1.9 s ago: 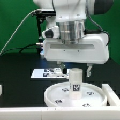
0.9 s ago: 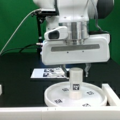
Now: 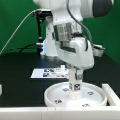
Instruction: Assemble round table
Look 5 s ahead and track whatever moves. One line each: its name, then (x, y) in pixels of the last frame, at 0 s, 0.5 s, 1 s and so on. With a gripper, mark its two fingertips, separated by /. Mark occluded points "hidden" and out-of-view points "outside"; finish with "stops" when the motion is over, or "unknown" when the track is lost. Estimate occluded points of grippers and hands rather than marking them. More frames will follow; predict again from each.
gripper: (72, 76)/(79, 79) (75, 76)/(78, 79) (71, 76)/(84, 79) (68, 77)/(86, 78) (67, 79)/(88, 78) (69, 79)/(82, 79) (71, 78)/(81, 80) (76, 77)/(78, 81) (77, 77)/(76, 81) (78, 65)/(80, 70) (78, 63)/(80, 68)

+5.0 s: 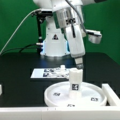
gripper: (78, 63)/(80, 68) (78, 55)/(86, 58) (76, 56)/(90, 57) (61, 57)/(78, 57) (53, 59)/(69, 58) (50, 60)/(65, 60) (52, 59)/(65, 61) (58, 61)/(71, 63) (55, 63)/(67, 65) (55, 63)/(67, 65) (55, 65)/(68, 68)

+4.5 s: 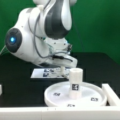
gripper: (55, 63)/(67, 65) (55, 65)/(68, 68) (56, 67)/(68, 70) (58, 68)/(65, 70) (61, 69)/(61, 69) (60, 57)/(60, 57) (59, 56)/(64, 56) (56, 60)/(67, 62) (57, 62)/(69, 64) (58, 66)/(69, 69) (58, 66)/(69, 69)

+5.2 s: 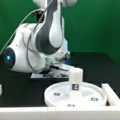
white cross-shaped table base: (63, 71) (62, 72) (61, 71) (59, 66) (51, 55) (46, 59) (37, 55) (35, 53) (45, 47) (49, 44) (53, 42)
gripper: (58, 66)/(68, 69) (58, 67)/(68, 70) (61, 68)/(65, 69) (60, 64)/(64, 65) (52, 51)/(56, 51) (46, 58)/(50, 58) (38, 55)/(43, 55) (37, 50)/(42, 50) (44, 49)/(49, 49) (50, 43)/(56, 42) (52, 44)/(57, 43)

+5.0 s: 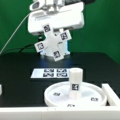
white cross-shaped table base: (53, 42) (50, 22) (47, 32) (41, 47) (38, 61) (33, 69) (31, 75) (30, 75) (29, 75) (28, 81) (28, 82)
gripper: (52, 44)/(57, 43) (47, 30)/(52, 27) (48, 34)/(53, 31) (41, 52)/(46, 50) (39, 62)/(44, 59) (33, 70)/(38, 67) (31, 76)/(36, 74) (30, 78)/(35, 76) (26, 80)/(40, 74) (23, 66)/(38, 60) (17, 61)/(32, 55)

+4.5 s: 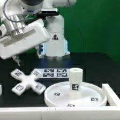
white cross-shaped table base: (28, 81) (28, 82) (27, 82) (27, 83) (25, 82) (22, 80) (22, 81) (21, 82) (20, 83) (21, 83) (25, 82)
gripper: (23, 66)/(38, 60) (17, 61)/(32, 55) (13, 62)/(30, 56) (25, 70)/(41, 66) (20, 76)/(38, 73) (15, 75)/(32, 72) (14, 75)/(32, 72) (9, 80)/(29, 78) (9, 86)/(28, 85) (13, 83)/(31, 81) (16, 82)/(33, 80)

